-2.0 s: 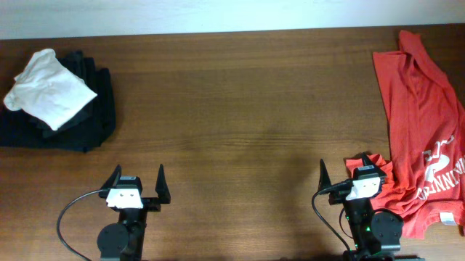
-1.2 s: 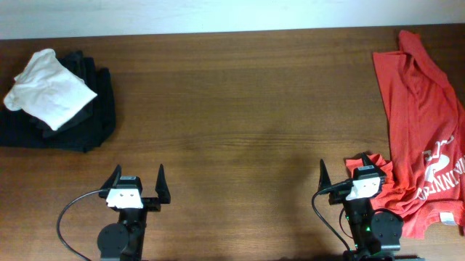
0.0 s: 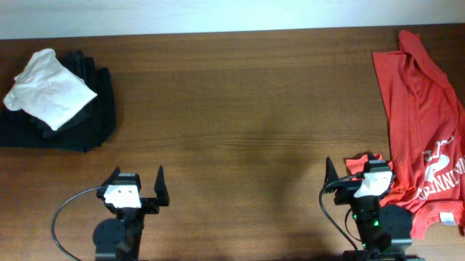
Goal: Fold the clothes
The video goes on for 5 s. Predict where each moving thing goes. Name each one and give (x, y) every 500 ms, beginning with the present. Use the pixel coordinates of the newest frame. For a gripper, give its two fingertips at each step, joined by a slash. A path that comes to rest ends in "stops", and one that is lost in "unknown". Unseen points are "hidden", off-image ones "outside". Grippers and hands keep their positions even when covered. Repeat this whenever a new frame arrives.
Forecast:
red T-shirt with white lettering: (424, 141) (424, 141) (397, 143) (369, 146) (347, 147) (347, 147) (347, 146) (331, 143) (288, 136) (269, 133) (258, 128)
robot's left gripper: (119, 169)/(159, 169) (122, 149)/(162, 149) (124, 142)/(163, 142) (123, 139)/(163, 139) (124, 134)/(164, 134) (170, 139)/(201, 142) (234, 168)/(258, 163) (199, 131)/(199, 131) (163, 147)/(192, 134) (199, 177)/(222, 169) (161, 136)/(167, 133)
robot's right gripper: (329, 158)/(367, 155) (326, 141)/(363, 139) (354, 171)/(382, 187) (321, 165)/(324, 166) (252, 150)/(279, 144) (358, 131)/(392, 150) (373, 141)/(407, 163) (379, 144)/(414, 167) stops

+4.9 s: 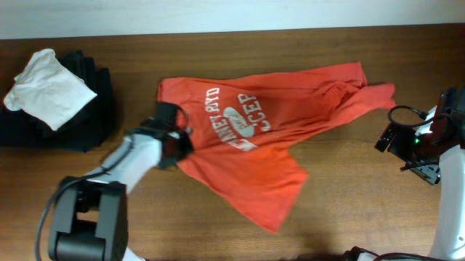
red T-shirt with white lettering: (262, 129) (244, 123) (241, 121) (240, 121) (237, 123) (230, 129) (230, 129) (233, 123) (234, 121) (234, 121) (240, 123)
robot's left gripper: (182, 151)/(182, 151) (170, 176)/(200, 161) (200, 187)/(220, 176) (213, 196)/(231, 188) (203, 193)/(203, 193) (147, 183)/(147, 183) (147, 182)/(147, 182) (148, 178)/(148, 178) (147, 173)/(147, 173) stops
robot's right gripper: (379, 146)/(414, 169) (379, 146)/(414, 169) (379, 146)/(414, 169) (379, 146)/(414, 169) (378, 146)/(413, 169) (336, 131)/(367, 142) (325, 113)/(337, 117) (340, 39)/(361, 44) (334, 101)/(351, 105) (325, 116)/(328, 116) (348, 142)/(349, 143)

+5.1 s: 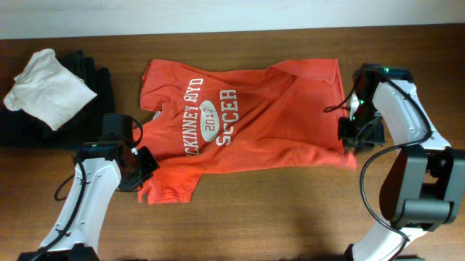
red T-shirt with white lettering: (242, 124) (243, 125) (241, 123) (237, 120) (232, 117) (236, 119) (239, 120) (239, 120) (239, 120) (240, 120) (246, 123)
robot's right gripper: (343, 155)/(357, 157) (334, 149)/(358, 153) (333, 140)/(347, 144) (341, 87)/(358, 92) (330, 125)/(354, 132) (335, 148)/(336, 148) (340, 121)/(363, 129) (339, 143)/(350, 146) (331, 145)/(342, 149) (334, 144)/(335, 144) (388, 158)/(388, 158)

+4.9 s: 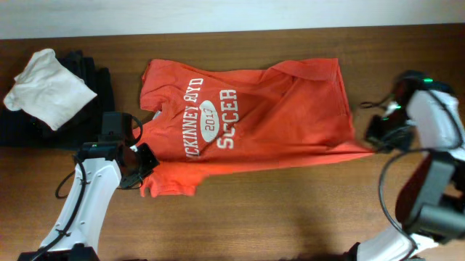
red T-shirt with white lettering: (245, 122) (252, 128) (252, 130) (252, 126) (251, 113) (251, 100) (258, 101) (262, 94) (254, 11) (267, 71) (273, 107)
robot's left gripper: (147, 168)/(147, 168) (149, 174)/(149, 174) (149, 173)/(149, 173) (149, 173)/(149, 173) (149, 172)/(149, 172) (126, 100)/(126, 100) (93, 69)/(93, 69) (119, 10)/(119, 10) outside (150, 96)/(150, 96) (167, 156)/(167, 156)
robot's right gripper: (378, 152)/(378, 152) (383, 178)/(385, 179) (362, 183)/(388, 198) (345, 185)/(366, 199) (354, 189)/(354, 189) (408, 111)/(408, 111) (454, 83)/(455, 83) (424, 33)/(424, 33) outside (412, 98)/(413, 98) (388, 170)/(389, 170)

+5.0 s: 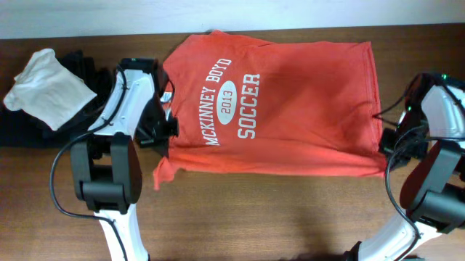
red T-shirt with white lettering: (273, 107) (275, 110) (275, 109) (273, 104) (273, 103) (273, 103) (273, 106) (274, 123) (275, 137) stops
robot's left gripper: (167, 156)/(167, 156) (162, 186)/(162, 186) (177, 132)/(177, 132) (179, 109)/(179, 109) (179, 103)/(183, 101) (161, 130)/(179, 122) (154, 139)/(170, 133) (158, 164)/(158, 164) (150, 167)/(163, 162) (170, 139)/(188, 135) (173, 151)/(190, 147)
robot's right gripper: (388, 170)/(389, 170) (400, 187)/(400, 187) (398, 155)/(398, 155) (393, 125)/(394, 126) (385, 107)/(390, 110) (377, 128)/(396, 139) (377, 154)/(381, 156) (389, 174)/(389, 174) (396, 163)/(410, 171) (388, 143)/(399, 151) (384, 146)/(392, 152)

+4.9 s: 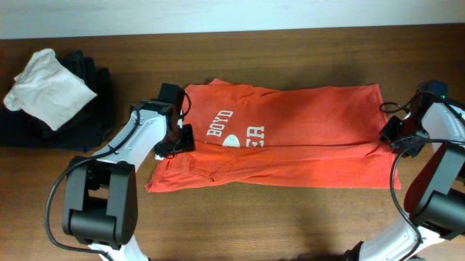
robot's left gripper: (173, 151)/(190, 147) (173, 151)/(189, 147) (173, 151)/(189, 147) (173, 151)/(189, 147) (173, 149)/(189, 145) (177, 140)/(196, 137) (226, 144)/(244, 154) (225, 149)/(235, 155) (230, 144)/(230, 144) (202, 130)/(215, 136) (176, 146)/(189, 145)
robot's right gripper: (383, 145)/(392, 151) (383, 146)/(395, 154) (386, 151)/(391, 154) (395, 137)/(397, 138) (388, 151)/(397, 157) (375, 173)/(384, 179) stops

